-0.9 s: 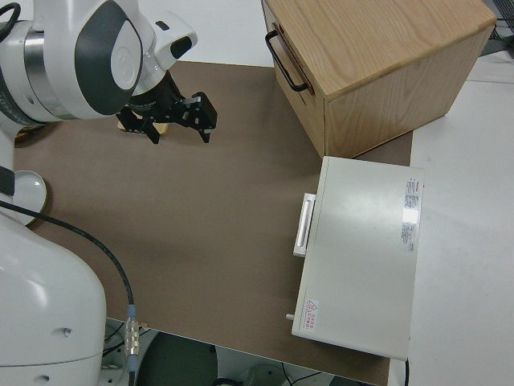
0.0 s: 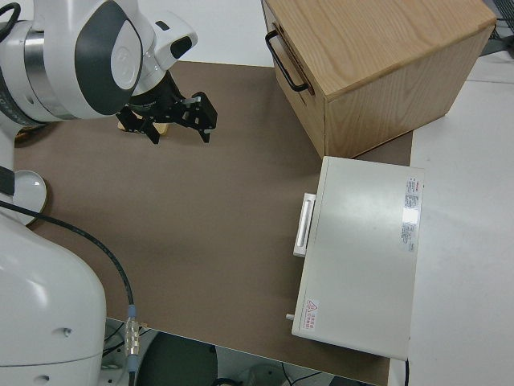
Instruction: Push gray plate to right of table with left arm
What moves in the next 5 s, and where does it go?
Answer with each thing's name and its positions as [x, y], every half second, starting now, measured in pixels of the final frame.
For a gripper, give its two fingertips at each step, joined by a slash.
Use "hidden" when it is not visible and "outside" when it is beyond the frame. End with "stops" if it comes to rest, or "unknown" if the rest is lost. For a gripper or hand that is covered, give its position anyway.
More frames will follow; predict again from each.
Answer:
gray plate: [18, 199] [18, 199] [18, 199] [18, 199] [18, 199] [17, 199] [15, 198] [14, 197] [14, 197] [28, 196] [52, 194]

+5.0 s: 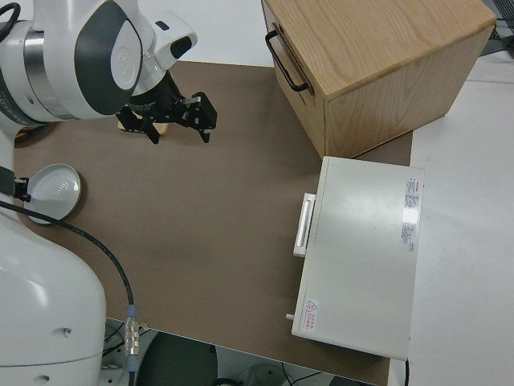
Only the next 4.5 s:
gray plate: [52, 194] [86, 200] [120, 206] [152, 211] [156, 211] [161, 211] stops
left gripper: [31, 197]/[28, 201] [64, 206]/[61, 210] [97, 216]/[94, 220] [129, 224]/[125, 229] [139, 220]/[121, 231] [146, 215]/[114, 231] [118, 196]/[84, 209] [96, 181]/[60, 192] outside outside

